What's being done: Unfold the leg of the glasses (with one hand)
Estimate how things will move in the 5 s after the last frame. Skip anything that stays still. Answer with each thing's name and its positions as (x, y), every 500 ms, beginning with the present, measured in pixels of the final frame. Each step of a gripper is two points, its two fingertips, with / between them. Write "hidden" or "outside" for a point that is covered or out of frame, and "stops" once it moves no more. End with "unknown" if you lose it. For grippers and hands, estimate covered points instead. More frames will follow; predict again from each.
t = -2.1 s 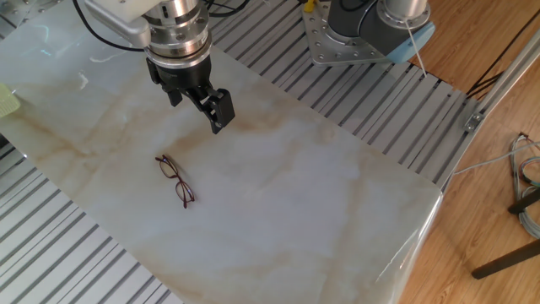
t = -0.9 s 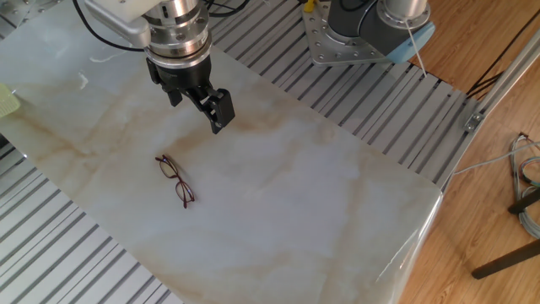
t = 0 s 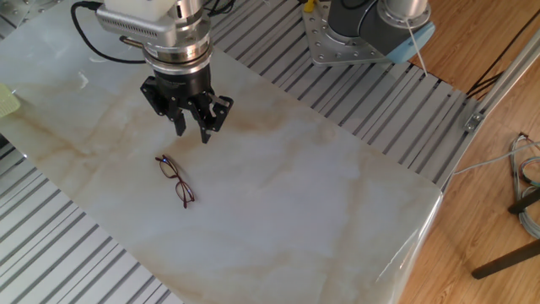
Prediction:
gripper: (206, 138)/(182, 130) (205, 137)/(178, 130) (200, 131)/(173, 127) (190, 138)/(165, 135) (182, 149)/(154, 147) (184, 160)/(155, 160) (184, 161)/(156, 164) (180, 162)/(153, 166) (178, 160)/(152, 164) (177, 161)/(152, 167) (180, 163)/(156, 170)

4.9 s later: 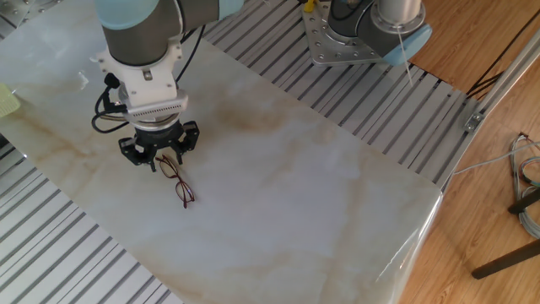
gripper: (178, 161)/(153, 168) (181, 166)/(161, 171) (180, 166)/(161, 172) (182, 167)/(164, 173) (179, 167)/(162, 172) (178, 169)/(164, 173) (177, 170)/(165, 174) (174, 173)/(170, 175) (172, 174)/(171, 174) (171, 167)/(170, 167) (171, 158)/(171, 158)

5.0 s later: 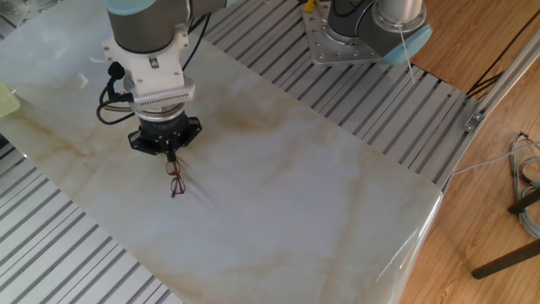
brown-framed glasses: (175, 176) (178, 168) (180, 165) (179, 160) (185, 146) (184, 144) (177, 137) (170, 131) (163, 131) stops
gripper: (171, 158)/(170, 158) (171, 149)/(171, 149) (173, 138)/(172, 138) (173, 127)/(172, 127) (177, 110)/(177, 111) (176, 107)/(175, 107) (169, 101)/(168, 102) (160, 94)/(159, 95) (153, 95)/(152, 96) (151, 97)/(150, 97) (149, 97)/(148, 98)

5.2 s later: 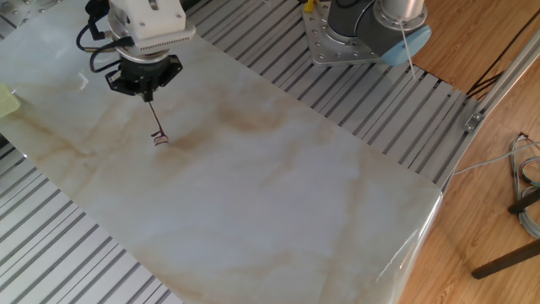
brown-framed glasses: (159, 133) (159, 133) (159, 133) (157, 133) (154, 133) (152, 133) (154, 135) (166, 170) stops
gripper: (148, 98)/(147, 98) (146, 99)/(145, 99) (144, 100)/(144, 100) (141, 99)/(140, 99) (137, 98)/(136, 99) (137, 100)/(136, 100) (139, 102)/(138, 102) (148, 100)/(134, 106) (153, 100)/(137, 108) (156, 108)/(140, 115) (164, 119)/(151, 123)

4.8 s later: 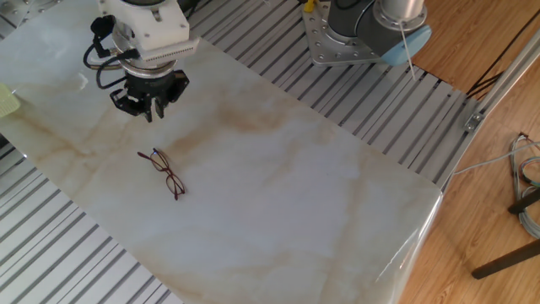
gripper: (160, 114)/(148, 119) (166, 131)/(153, 135) (166, 140)/(152, 143) (168, 156)/(151, 159) (168, 162)/(151, 165) (173, 164)/(155, 167) (172, 168)/(155, 171) (172, 169)/(155, 172) (174, 167)/(157, 170) (179, 167)/(163, 171) (180, 170)/(166, 173)

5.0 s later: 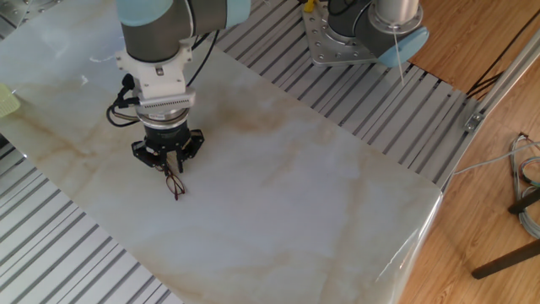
brown-framed glasses: (165, 172) (170, 173) (171, 167) (173, 157) (170, 156) (170, 148) (169, 151) (170, 161) (173, 173) (176, 179) (176, 179)
gripper: (180, 170)/(166, 173) (173, 173)/(172, 174) (172, 160)/(171, 160) (172, 144)/(172, 144) (169, 144)/(168, 144) (170, 132)/(169, 132) (169, 136)/(168, 136) (170, 150)/(169, 150) (174, 160)/(173, 160) (176, 164)/(175, 164) (176, 165)/(175, 165)

